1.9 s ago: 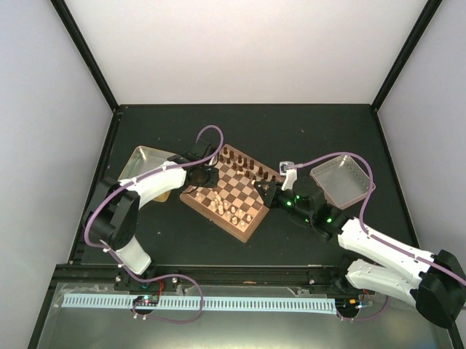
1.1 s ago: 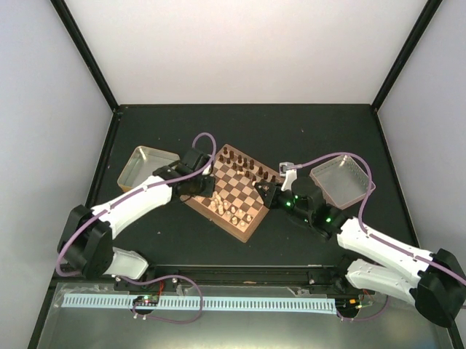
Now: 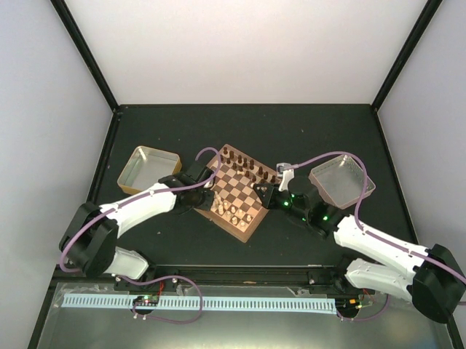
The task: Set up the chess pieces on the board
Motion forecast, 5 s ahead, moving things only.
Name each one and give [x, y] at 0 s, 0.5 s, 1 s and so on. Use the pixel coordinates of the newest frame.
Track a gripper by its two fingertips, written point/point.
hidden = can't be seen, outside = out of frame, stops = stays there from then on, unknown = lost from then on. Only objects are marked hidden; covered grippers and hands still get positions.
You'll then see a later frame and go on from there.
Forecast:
light wooden pawn: [252, 185] [253, 195] hidden hidden hidden hidden hidden hidden hidden hidden hidden
robot's left gripper: [204, 200]/[208, 201] [200, 198]/[209, 200] [193, 179]/[204, 181] [187, 184]/[200, 187] [187, 185]/[200, 187] [191, 184]/[205, 187] [229, 195]/[242, 201] [247, 203]/[257, 208] [251, 203]/[255, 205] [250, 205]/[253, 206] [239, 187]/[242, 188]
robot's right gripper: [254, 186]/[256, 186] [253, 194]/[255, 194] [253, 204]/[256, 203] [251, 205]/[257, 204] [251, 207]/[255, 206] [246, 205]/[253, 203] [267, 192]/[278, 193] [285, 196]/[295, 199] stops

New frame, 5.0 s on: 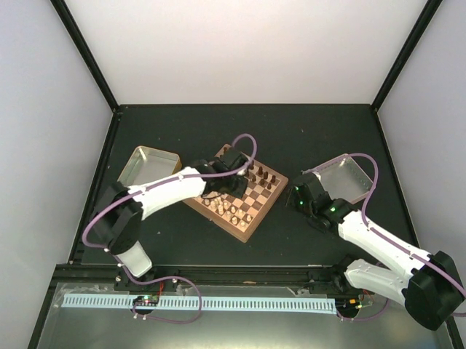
robot's left gripper: [239, 186]/[241, 187] [197, 180]/[200, 180] [197, 183]/[200, 183] [196, 183]/[199, 184] [195, 184]/[198, 184] [192, 187]/[201, 187] [192, 179]/[201, 180] [180, 171]/[192, 170] [180, 165]/[192, 164] [177, 165]/[189, 163] [177, 165]/[188, 162]
robot's right gripper: [285, 194]/[295, 196] [283, 194]/[292, 197] [281, 195]/[290, 198] [280, 196]/[289, 199] [280, 196]/[289, 199] [279, 195]/[288, 198] [274, 189]/[284, 191] [246, 187]/[257, 185] [218, 187]/[227, 184] [216, 190]/[222, 188] [218, 195]/[222, 193]

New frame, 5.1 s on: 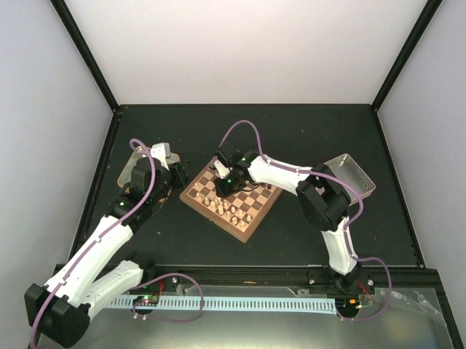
light wooden pawn: [217, 196] hidden hidden hidden hidden hidden hidden [222, 176] [221, 174] [219, 169] [218, 166]
robot's left gripper: [177, 165]/[188, 162] [177, 166]/[188, 164] [177, 166]/[188, 164] [177, 167]/[188, 164] [178, 169]/[189, 166] [200, 175]/[210, 171] [219, 170]/[228, 167] [215, 171]/[224, 168] [209, 176]/[220, 170] [214, 172]/[220, 158] [216, 163]/[217, 155]
robot's right gripper: [218, 195]/[222, 193] [218, 194]/[222, 192] [224, 188]/[230, 186] [227, 192]/[233, 189] [231, 193]/[233, 191] [231, 185]/[233, 184] [223, 180]/[225, 178] [222, 179]/[224, 177] [223, 179]/[225, 177] [220, 172]/[222, 171] [219, 171]/[221, 170]

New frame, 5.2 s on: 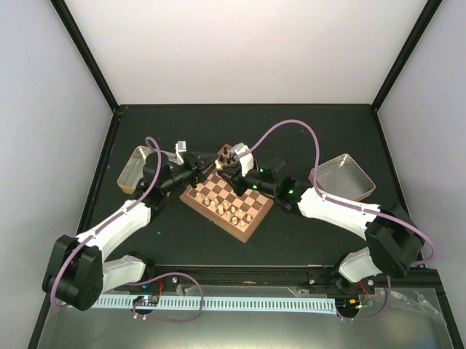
robot's left gripper: [216, 162]/[217, 156] [212, 157]/[217, 151] [212, 163]/[219, 162] [217, 167]/[220, 167] [213, 164]/[215, 164] [199, 172]/[202, 172] [205, 174]/[207, 174] [206, 182]/[208, 182] [203, 185]/[207, 185] [202, 185]/[208, 185] [205, 163]/[216, 165]
robot's right gripper: [219, 172]/[221, 170] [219, 174]/[221, 172] [220, 177]/[221, 175] [220, 177]/[222, 175] [221, 179]/[223, 177] [233, 182]/[235, 180] [240, 183]/[242, 181] [239, 185]/[242, 184] [238, 185]/[240, 184] [238, 185]/[240, 184] [240, 167]/[242, 168]

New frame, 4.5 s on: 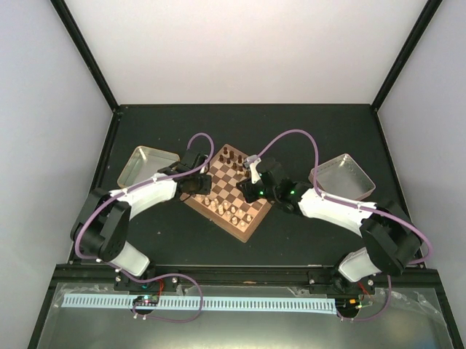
robot's left gripper: [202, 185]/[208, 185] [205, 163]/[216, 165] [214, 170]/[225, 177] [219, 173]/[228, 180] [222, 171]/[230, 176] [224, 172]/[227, 174] [223, 173]/[225, 175] [223, 175]/[227, 178] [225, 176]/[228, 179] [225, 174]/[227, 175] [216, 170]/[219, 171]
robot's right gripper: [238, 185]/[240, 184] [240, 167]/[242, 168] [229, 165]/[230, 168] [223, 168]/[224, 171] [223, 170]/[224, 173] [225, 169]/[226, 173] [224, 169]/[228, 175] [226, 170]/[227, 173] [227, 170]/[227, 173] [227, 171]/[228, 174] [231, 167]/[236, 177]

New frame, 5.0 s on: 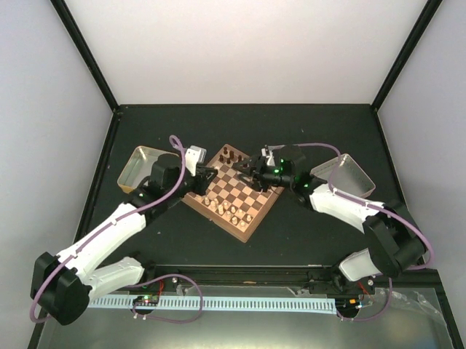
robot's left gripper: [213, 170]/[216, 171] [186, 191]/[189, 191] [191, 193]/[194, 193] [192, 192]/[196, 192] [189, 193]/[195, 192] [186, 178]/[196, 177] [234, 169]/[241, 173] [241, 165]/[245, 168] [237, 170]/[243, 174] stops
robot's right gripper: [233, 166]/[238, 176] [244, 171]/[252, 178] [245, 173]/[254, 180] [245, 173]/[254, 180] [245, 173]/[254, 180] [250, 171]/[260, 177] [271, 171]/[281, 178] [273, 175]/[282, 181] stops

